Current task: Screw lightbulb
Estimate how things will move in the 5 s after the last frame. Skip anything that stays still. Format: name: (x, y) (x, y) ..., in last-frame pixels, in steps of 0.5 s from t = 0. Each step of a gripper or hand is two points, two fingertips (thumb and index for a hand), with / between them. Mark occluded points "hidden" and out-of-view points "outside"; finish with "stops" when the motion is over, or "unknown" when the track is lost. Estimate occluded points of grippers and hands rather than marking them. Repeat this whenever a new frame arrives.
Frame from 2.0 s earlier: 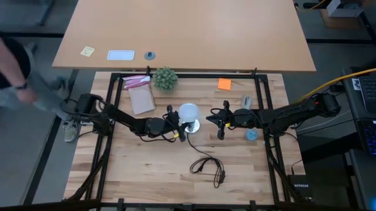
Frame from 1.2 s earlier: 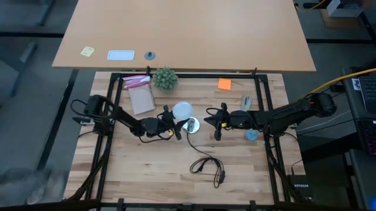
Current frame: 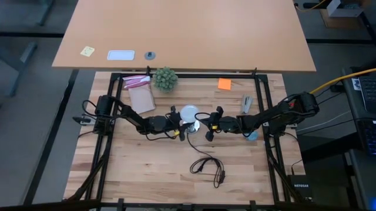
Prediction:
robot's right gripper: (200, 120)/(200, 120) (200, 120)/(200, 120) (199, 116)/(199, 115) (200, 111)/(201, 110) (190, 117)/(190, 117) stops

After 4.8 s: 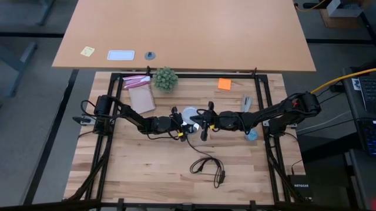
robot's left gripper: (193, 119)/(194, 124) (193, 119)/(195, 124) (192, 119)/(194, 124) (192, 118)/(195, 126) (192, 118)/(195, 126) (191, 117)/(194, 125) (181, 116)/(184, 123) (184, 118)/(186, 125) (187, 119)/(189, 126) (190, 118)/(192, 125) (192, 119)/(194, 125)

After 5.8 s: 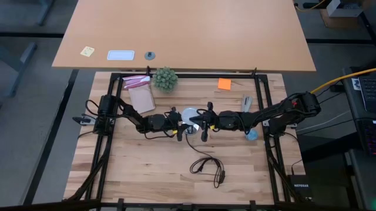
robot's right gripper: (190, 120)/(190, 120) (189, 119)/(189, 119) (189, 119)/(189, 118) (188, 124)/(188, 124) (188, 124)/(188, 123) (191, 122)/(191, 121) (204, 123)/(204, 122) (202, 129)/(202, 128) (200, 130)/(200, 130) (198, 131)/(198, 131) (195, 134)/(195, 134)

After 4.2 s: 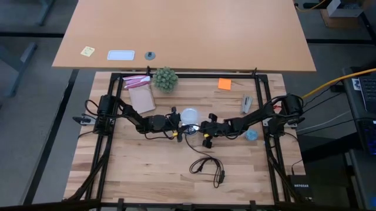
black power cord: (207, 166) (207, 166) (204, 166) (204, 166) (203, 166) (202, 167) (202, 167) (191, 169) (183, 170) (179, 171) (179, 171)
robot's right gripper: (199, 131)/(199, 130) (198, 132)/(198, 131) (194, 134)/(194, 134) (200, 122)/(200, 122) (197, 119)/(197, 118) (193, 121)/(193, 121) (193, 122)/(193, 121) (193, 122)/(194, 121) (193, 122)/(194, 121) (193, 122)/(193, 121) (197, 118)/(197, 117)

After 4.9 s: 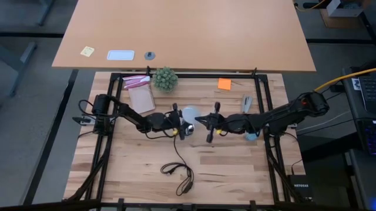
white lightbulb: (190, 115) (181, 111) (172, 108) (168, 108) (167, 109) (168, 110) (169, 111) (169, 110) (174, 111) (185, 109) (189, 106)
chrome lamp socket base: (186, 128) (186, 128) (186, 128) (186, 128) (188, 124) (195, 119) stops
black power cord: (179, 171) (179, 171) (179, 171) (179, 171) (179, 164) (179, 156) stops
robot's left gripper: (195, 115)/(197, 121) (188, 111)/(189, 117) (179, 105)/(181, 112) (180, 107)/(181, 114) (180, 108)/(181, 114) (180, 108)/(181, 114) (180, 109)/(181, 115) (180, 108)/(181, 115) (182, 110)/(184, 116) (195, 107)/(196, 113) (197, 106)/(198, 112)
robot's right gripper: (195, 118)/(196, 117) (205, 119)/(205, 118) (195, 125)/(196, 123) (184, 125)/(186, 121) (187, 121)/(191, 117) (195, 119)/(199, 114) (202, 114)/(205, 109) (213, 121)/(215, 115) (211, 115)/(214, 109) (205, 110)/(207, 104) (204, 109)/(207, 103)

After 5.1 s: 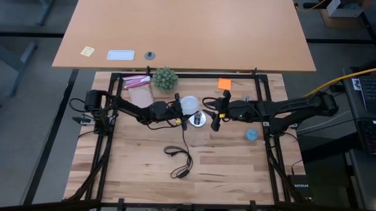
white lightbulb: (189, 106) (191, 105) (195, 104) (201, 107) (215, 111) (229, 115) (236, 124) (239, 132) stops
chrome lamp socket base: (197, 118) (197, 118) (197, 118) (197, 118) (197, 118) (197, 118) (197, 118) (197, 115) (194, 106) (193, 101) (193, 101)
black power cord: (180, 155) (180, 155) (180, 155) (180, 155) (180, 155) (180, 155) (180, 155) (180, 153) (182, 144) (184, 138) (184, 138)
human hand on the right: outside outside outside outside outside outside outside outside outside (217, 175)/(210, 163) (228, 137)/(217, 127)
robot's left gripper: (197, 105)/(198, 111) (198, 103)/(200, 109) (203, 104)/(205, 110) (202, 107)/(204, 112) (203, 106)/(205, 112) (203, 106)/(205, 112) (203, 108)/(204, 113) (200, 111)/(201, 116) (196, 94)/(198, 98) stops
robot's right gripper: (203, 110)/(205, 103) (202, 109)/(205, 103) (203, 108)/(206, 102) (203, 108)/(206, 102) (203, 108)/(206, 102) (203, 108)/(206, 102) (203, 111)/(206, 105) (206, 134)/(206, 128) (208, 141)/(207, 134) stops

